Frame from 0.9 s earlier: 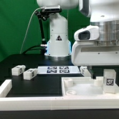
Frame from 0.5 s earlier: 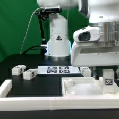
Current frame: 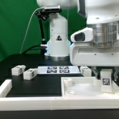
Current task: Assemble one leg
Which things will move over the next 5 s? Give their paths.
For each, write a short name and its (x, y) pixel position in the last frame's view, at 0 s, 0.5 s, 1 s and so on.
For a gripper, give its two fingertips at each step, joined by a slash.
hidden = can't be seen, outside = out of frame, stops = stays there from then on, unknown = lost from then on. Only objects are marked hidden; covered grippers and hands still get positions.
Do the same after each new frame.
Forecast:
white table leg with marker tags: (106, 81) (107, 82) (109, 82) stops
gripper: (101, 79)/(112, 80) (103, 79)/(111, 81) (105, 79)/(109, 82) (107, 78)/(108, 82) (107, 76)/(109, 84) (103, 76)/(117, 83) (98, 77)/outside (96, 79)/(118, 80) (102, 79)/(113, 79) (104, 79)/(113, 81) (105, 79)/(112, 81)

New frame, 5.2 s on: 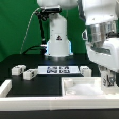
gripper: (106, 79)/(111, 81) (109, 78)/(109, 81) (109, 78)/(109, 83) (107, 77)/(114, 83) (103, 78)/outside (99, 79)/outside (104, 79)/(118, 79) (105, 79)/(115, 79) (106, 79)/(114, 80) (109, 78)/(113, 81) (111, 79)/(111, 82)

